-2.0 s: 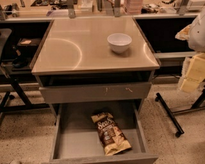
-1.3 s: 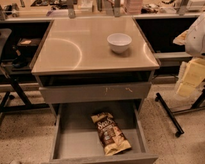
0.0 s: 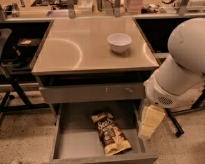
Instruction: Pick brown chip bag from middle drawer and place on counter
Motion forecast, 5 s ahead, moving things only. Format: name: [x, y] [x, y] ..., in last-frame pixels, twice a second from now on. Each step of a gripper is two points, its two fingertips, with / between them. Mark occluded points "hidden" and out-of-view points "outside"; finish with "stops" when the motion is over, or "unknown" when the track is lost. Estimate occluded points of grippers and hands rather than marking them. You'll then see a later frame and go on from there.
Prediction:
robot gripper with yellow fingers: [142, 138]/[144, 84] [128, 142]/[133, 94] [118, 144]/[125, 104] [116, 146]/[123, 108] [111, 148]/[119, 114] [109, 148]/[117, 117] [109, 149]/[118, 120] [108, 150]/[117, 122] [106, 152]/[115, 127] [108, 151]/[115, 130] [109, 150]/[115, 133]

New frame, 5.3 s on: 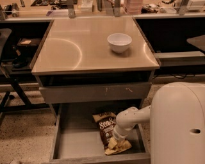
brown chip bag: [111, 133] [112, 134] [114, 133] [115, 133] [114, 132] [112, 129] [108, 127] [103, 123] [98, 120] [88, 109] [79, 95]
robot gripper with yellow fingers: [110, 149]/[115, 135] [111, 149]/[114, 140] [112, 148]/[115, 141] [114, 148]/[116, 141] [113, 147]/[116, 141] [111, 145]/[114, 138] [108, 142]/[111, 136] [105, 139]/[107, 133] [101, 136]/[104, 129] [93, 126]/[96, 118] [85, 112]/[88, 105]

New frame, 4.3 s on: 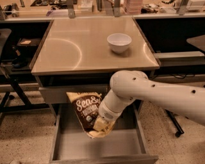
brown chip bag: [92, 113] [82, 100] [76, 85] [72, 71] [69, 59] [66, 50] [63, 46] [63, 44] [65, 44] stops
robot gripper with yellow fingers: [96, 130]/[99, 123] [88, 117]/[91, 109] [84, 102]/[86, 95] [81, 88]/[83, 80] [78, 75]/[80, 67] [75, 64]/[77, 57] [72, 58]/[74, 52] [70, 55]/[72, 49] [72, 55]/[74, 49] [73, 54]/[75, 49] [73, 56]/[75, 47]

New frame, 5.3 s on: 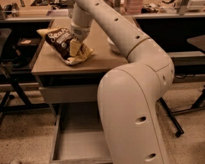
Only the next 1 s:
robot gripper with yellow fingers: [72, 57]/[76, 46] [68, 60]/[75, 36] [65, 54]/[72, 29]

